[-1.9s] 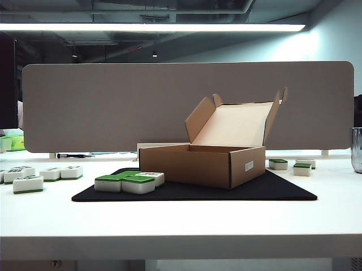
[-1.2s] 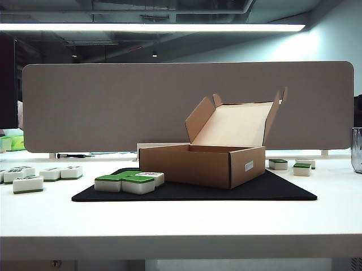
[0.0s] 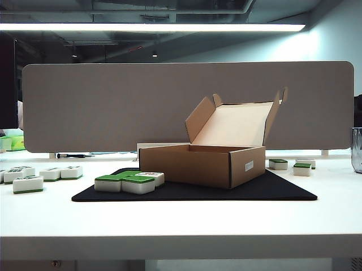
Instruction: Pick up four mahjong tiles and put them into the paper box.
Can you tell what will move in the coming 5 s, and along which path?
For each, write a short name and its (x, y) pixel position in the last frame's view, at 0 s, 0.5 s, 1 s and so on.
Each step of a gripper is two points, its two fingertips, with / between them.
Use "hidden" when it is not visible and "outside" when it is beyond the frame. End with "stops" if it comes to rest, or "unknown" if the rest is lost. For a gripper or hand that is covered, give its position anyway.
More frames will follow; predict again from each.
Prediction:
green-backed mahjong tile: (109, 183) (109, 183) (109, 183) (109, 183) (109, 183) (109, 183) (109, 183) (109, 183) (109, 183) (122, 158) (149, 149)
robot's left gripper: outside outside outside outside (42, 51)/(45, 50) (99, 90)/(101, 90) (100, 148)/(111, 147) (94, 170)/(119, 174) (99, 185)/(125, 188) (103, 183)/(121, 185) (159, 129)/(176, 127)

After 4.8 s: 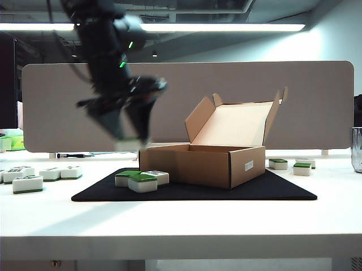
green-backed mahjong tile: (129, 145) (169, 153) (182, 155) hidden hidden hidden hidden hidden hidden hidden hidden
green-backed mahjong tile: (143, 183) (143, 183) (142, 183) (141, 183) (141, 183) (141, 183) (141, 175) (140, 141) (162, 144) hidden hidden
robot's left gripper: (127, 147)/(145, 146) (178, 143)/(195, 143) (177, 157)/(193, 159) (173, 152)/(199, 153) (131, 139)/(157, 141) (128, 172)/(154, 176) (133, 189)/(150, 193) (129, 151)/(145, 153) (168, 142)/(184, 143) (173, 163)/(189, 166) (175, 164)/(198, 166)

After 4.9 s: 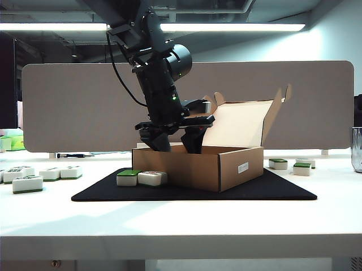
green-backed mahjong tile: (129, 178) (129, 178) (129, 178) (129, 178) (123, 177) (132, 162) (146, 143) hidden hidden hidden hidden
robot's left gripper: (174, 164)/(199, 166) (162, 134)/(186, 134) (117, 136)/(143, 141) (120, 163)/(145, 168) (119, 176)/(136, 180) (114, 151)/(131, 154) (147, 147)/(162, 149) (157, 169)/(172, 171) (162, 171)/(178, 171) (137, 126)/(162, 126) (132, 171)/(163, 174)

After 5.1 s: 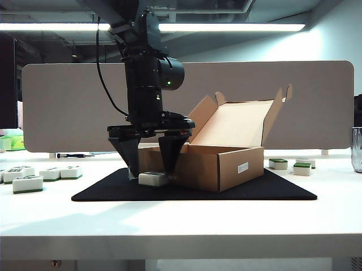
white-faced mahjong tile: (153, 180) (168, 160) (182, 140) (193, 148) hidden hidden hidden hidden hidden hidden hidden
robot's left gripper: (135, 176)/(168, 180) (148, 183)/(167, 188) (171, 141)/(189, 142) (189, 149)/(206, 152) (183, 164)/(201, 168) (179, 166)/(203, 171) (152, 108)/(177, 108) (29, 80)/(59, 81) outside outside outside

